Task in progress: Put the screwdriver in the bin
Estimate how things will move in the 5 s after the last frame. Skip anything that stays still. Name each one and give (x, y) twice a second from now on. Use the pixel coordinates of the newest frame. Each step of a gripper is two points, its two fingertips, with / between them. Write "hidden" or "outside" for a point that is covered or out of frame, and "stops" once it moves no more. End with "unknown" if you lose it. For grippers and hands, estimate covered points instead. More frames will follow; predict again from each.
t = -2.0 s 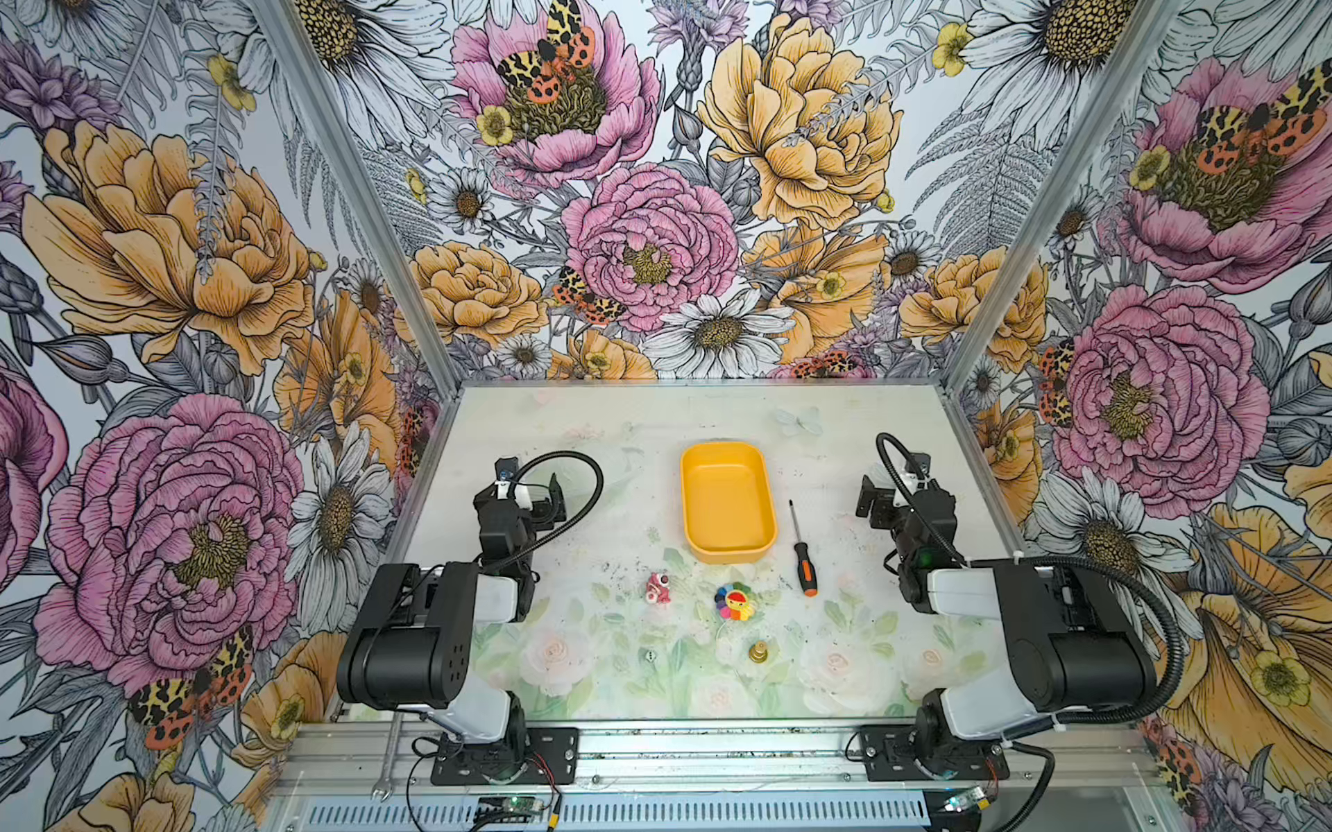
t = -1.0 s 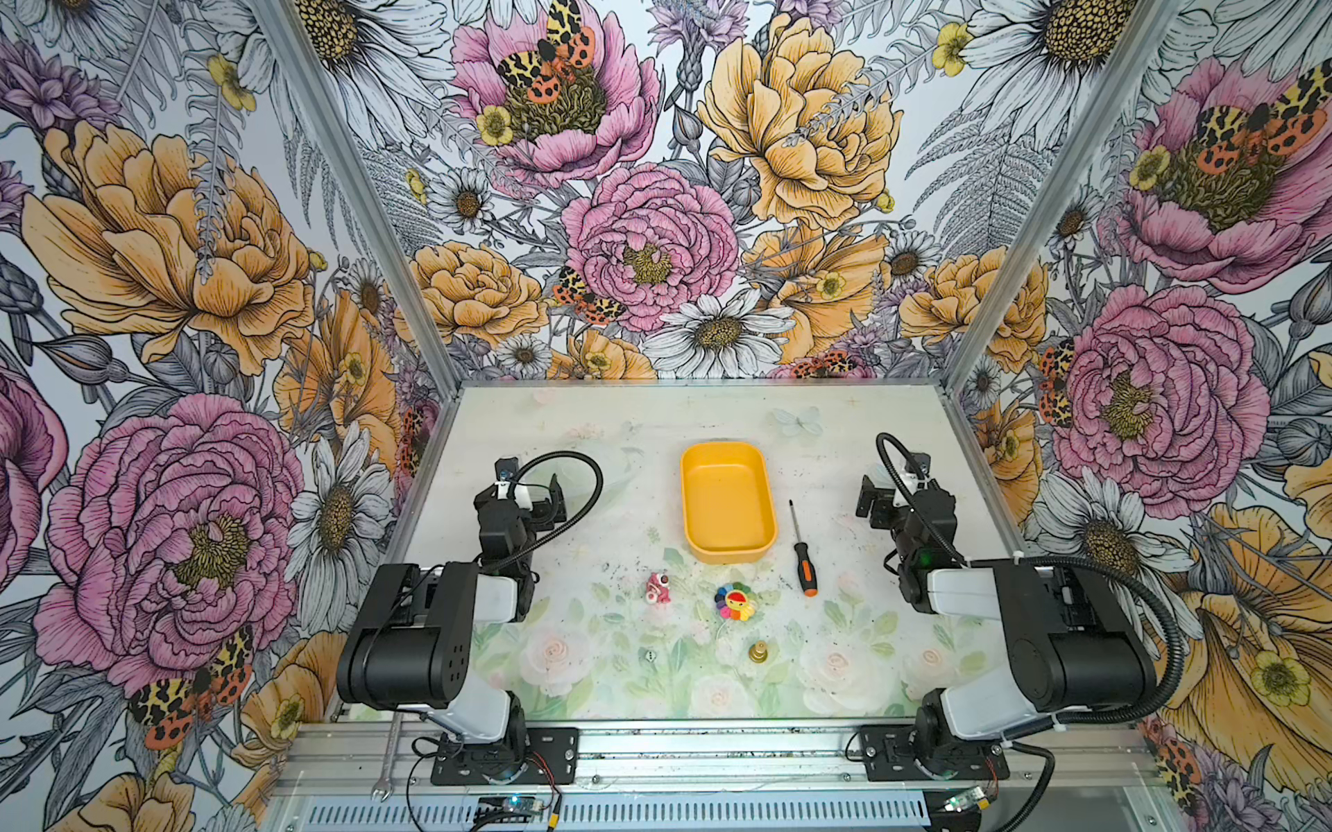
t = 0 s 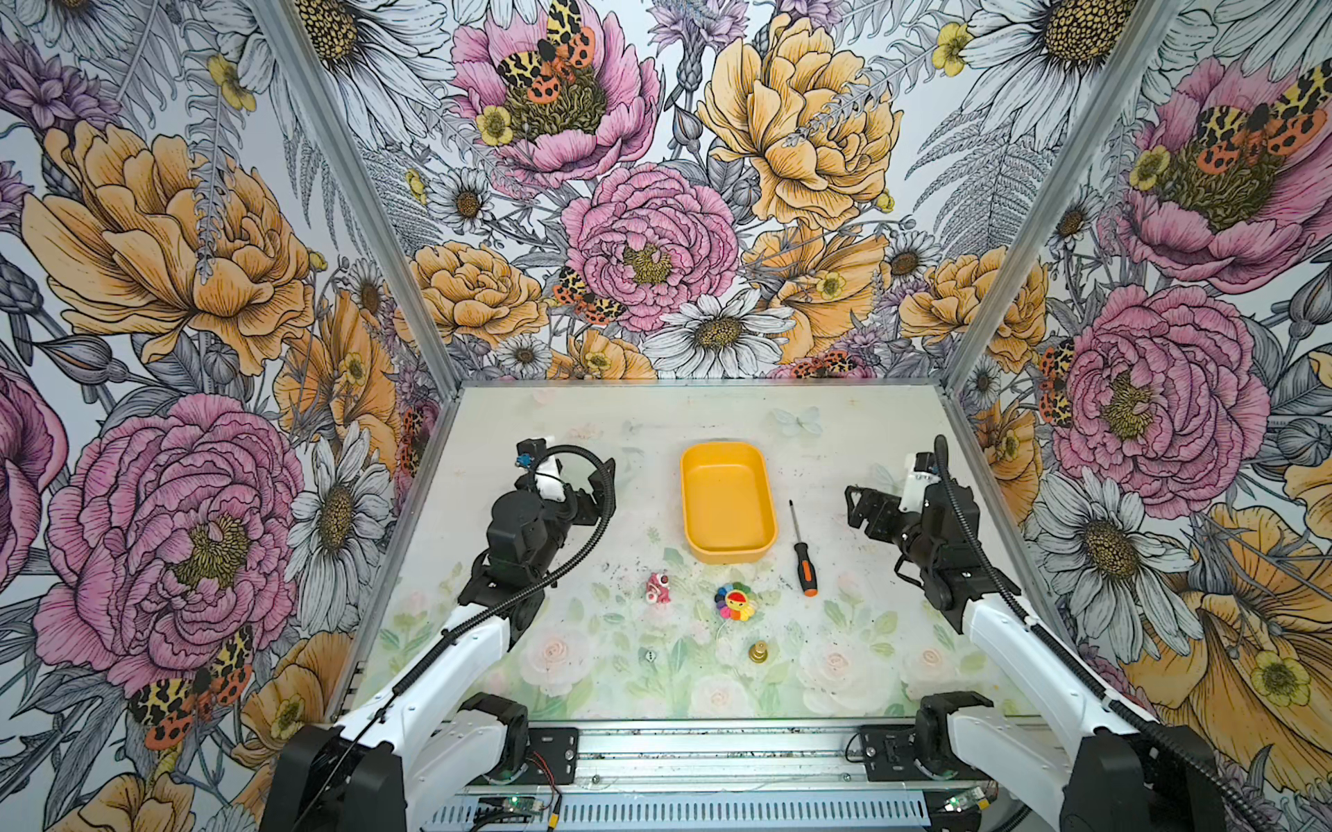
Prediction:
black and orange screwdriver: (801, 555) (801, 555) (801, 555) (801, 555) (800, 555) (800, 548) (805, 488) (736, 472) (735, 496) (737, 507) (738, 508)
left gripper: (562, 460)/(612, 462) (584, 483)/(628, 489) (590, 493)/(633, 499) (591, 495)/(634, 501) (593, 495)/(636, 501) stops
right gripper: (847, 489)/(891, 487) (808, 548)/(846, 542) (791, 569)/(824, 562) (791, 565)/(815, 560) (791, 562)/(810, 558) (792, 553)/(811, 549) (797, 494)/(815, 490) (728, 478)/(746, 476) (725, 504)/(745, 502) (723, 514)/(745, 512) (718, 514)/(748, 512)

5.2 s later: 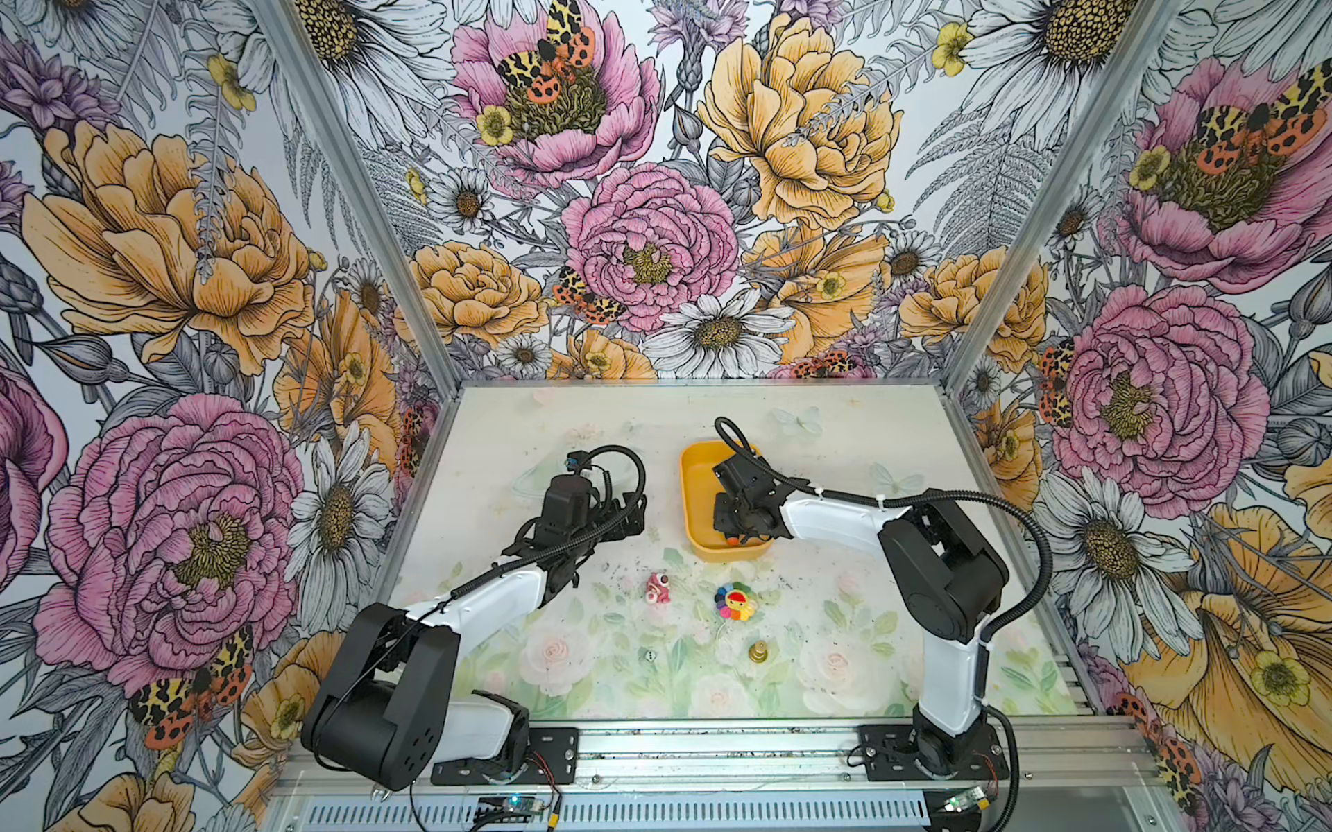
left gripper: (602, 489)/(645, 497) (604, 489)/(647, 497) (598, 485)/(641, 492) (575, 476)/(621, 480) (541, 467)/(591, 467) (516, 475)/(566, 473) stops
right gripper: (716, 514)/(749, 512) (720, 495)/(753, 493) (799, 485)/(834, 482) (870, 486)/(904, 485) (887, 488)/(918, 488) (885, 487)/(917, 487) (877, 485)/(914, 485) (871, 482)/(914, 482) stops

